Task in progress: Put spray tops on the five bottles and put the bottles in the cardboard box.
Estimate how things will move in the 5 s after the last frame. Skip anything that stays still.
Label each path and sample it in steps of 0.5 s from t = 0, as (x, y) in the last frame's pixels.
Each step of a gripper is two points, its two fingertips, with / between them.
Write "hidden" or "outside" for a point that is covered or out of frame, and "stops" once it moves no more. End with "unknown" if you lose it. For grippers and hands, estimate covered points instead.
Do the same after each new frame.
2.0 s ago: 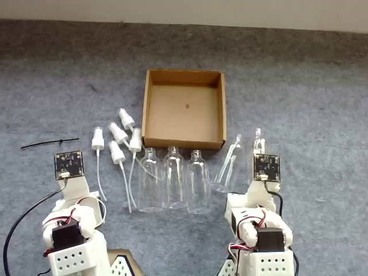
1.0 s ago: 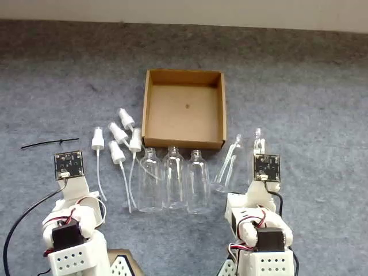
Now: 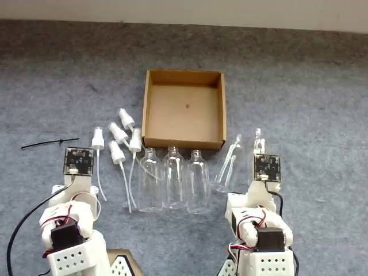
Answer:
clear plastic bottle: (259, 158) (259, 158) (259, 158) (259, 158) (259, 158) (259, 158) (258, 159) (263, 161) hidden (242, 158) (236, 169)
left gripper: (77, 184)/(84, 184) (77, 183)/(84, 185) (77, 183)/(84, 185) (77, 183)/(84, 185) (77, 183)/(84, 185) (77, 183)/(84, 185) (77, 183)/(84, 185) (77, 183)/(84, 185) (77, 183)/(84, 184) (71, 174)/(79, 176) (58, 146)/(71, 148)
right gripper: (246, 188)/(253, 188) (249, 167)/(259, 169) (268, 154)/(283, 157) (266, 138)/(285, 138) (257, 140)/(279, 139) (246, 147)/(270, 145) (245, 152)/(267, 150) (252, 151)/(272, 151) (262, 132)/(285, 131) (229, 144)/(253, 140) (222, 160)/(246, 154)

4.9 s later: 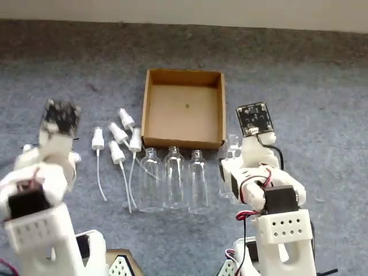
clear plastic bottle: (236, 169) (236, 172) (236, 175) (236, 175) (236, 175) (227, 172) (212, 166) (197, 160) (193, 161) stops
white spray top with tube: (98, 154) (98, 154) (98, 153) (100, 153) (103, 152) (110, 137) (120, 112) (130, 87) (157, 78) (182, 74) (188, 71)
left gripper: (54, 151)/(65, 152) (74, 132)/(91, 137) (87, 138)/(106, 141) (92, 136)/(108, 139) (96, 135)/(110, 136) (103, 118)/(119, 120) (113, 91)/(133, 95) (122, 64)/(148, 70) (149, 53)/(176, 62) (176, 49)/(203, 58) (184, 47)/(208, 57)
right gripper: (222, 159)/(246, 154) (221, 162)/(246, 156) (221, 167)/(246, 161) (221, 167)/(246, 161) (221, 167)/(246, 161) (211, 164)/(237, 156) (195, 160)/(221, 148) (179, 156)/(206, 140) (174, 158)/(202, 141) stops

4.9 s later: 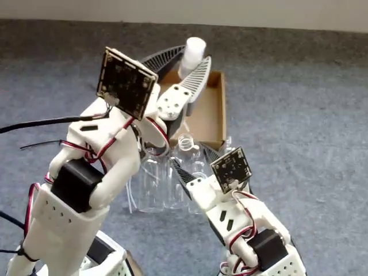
clear plastic bottle: (192, 164) (192, 164) (192, 164) (193, 164) (201, 157) (203, 155) (202, 156) (202, 156) (201, 158) (200, 160) (207, 155)
white spray top with tube: (190, 71) (181, 74) (196, 94) (195, 110) (201, 116) (205, 122) (205, 125) (205, 126) (203, 129) (202, 131) (208, 124)
left gripper: (186, 47)/(210, 56) (176, 49)/(201, 58) (191, 75)/(213, 85) (191, 94)/(212, 102) (194, 102)/(215, 110) (190, 90)/(213, 96) (184, 92)/(208, 95) (190, 89)/(214, 89) (188, 91)/(210, 94) (169, 102)/(191, 106) (131, 102)/(156, 101)
right gripper: (173, 159)/(200, 143) (173, 159)/(200, 143) (173, 160)/(200, 143) (173, 161)/(201, 144) (185, 147)/(216, 135) (187, 141)/(219, 133) (187, 142)/(217, 135) (186, 144)/(217, 136) (186, 145)/(216, 138) (185, 147)/(216, 139) (191, 142)/(222, 135)

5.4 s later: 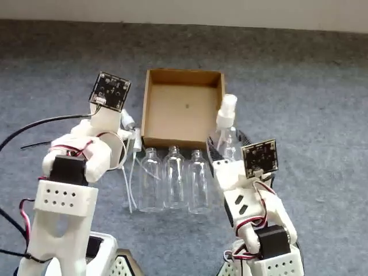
clear plastic bottle: (227, 151) (210, 117) (193, 83) (171, 76) (164, 77) (167, 77) (166, 75) (164, 74) (164, 75) (160, 76) (165, 75)
white spray top with tube: (225, 120) (208, 88) (190, 55) (166, 52) (162, 54) (164, 54) (163, 52) (162, 51) (163, 53) (158, 54) (164, 53)
left gripper: (105, 125)/(129, 130) (100, 131)/(124, 135) (95, 137)/(120, 140) stops
right gripper: (209, 136)/(238, 129) (194, 108)/(221, 100) (179, 79)/(203, 71) (156, 71)/(180, 62) (150, 69)/(174, 62) (153, 67)/(177, 61) (153, 65)/(176, 60) (151, 64)/(174, 58) (152, 66)/(175, 60) (147, 68)/(171, 61) (149, 67)/(181, 59)

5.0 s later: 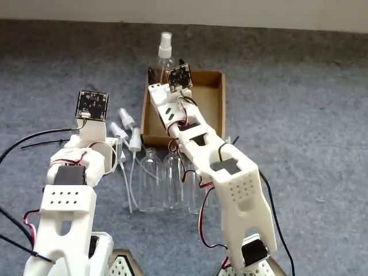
clear plastic bottle: (229, 168) (229, 168) (229, 168) (229, 168) (229, 168) (229, 168) (229, 168) (237, 170) (251, 172) stops
right gripper: (149, 67)/(181, 59) (148, 64)/(181, 56) (140, 35)/(174, 28) (156, 32)/(190, 27) (191, 69)/(224, 65) (225, 106)/(259, 103) (218, 148)/(247, 145) (225, 158)/(252, 157) (239, 162)/(266, 160) (233, 164)/(260, 159) (233, 162)/(260, 159)

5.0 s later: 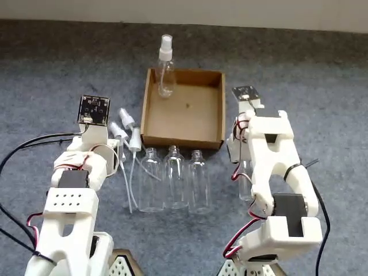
clear plastic bottle: (248, 172) (248, 172) (247, 173) (241, 163) (236, 154) (235, 162) (235, 164) (229, 165) (203, 170) (183, 166) (183, 156)
white spray top with tube: (121, 166) (121, 166) (121, 166) (121, 166) (121, 166) (121, 166) (121, 166) (111, 161) (84, 116) (96, 87) (135, 84)
left gripper: (95, 144)/(118, 146) (95, 144)/(118, 146) (95, 144)/(118, 146) (82, 138)/(108, 139) (71, 133)/(98, 131) (83, 136)/(107, 134) (102, 144)/(121, 143) (102, 139)/(117, 139) (74, 89)/(90, 89) (90, 55)/(113, 58) (132, 49)/(155, 58)
right gripper: (233, 162)/(260, 159) (235, 161)/(259, 158) (234, 162)/(257, 159) (227, 150)/(253, 146) (220, 140)/(249, 134) (219, 148)/(249, 142) (219, 149)/(248, 143) (213, 151)/(242, 144) (185, 161)/(214, 146) (166, 159)/(192, 141) (165, 151)/(190, 135)

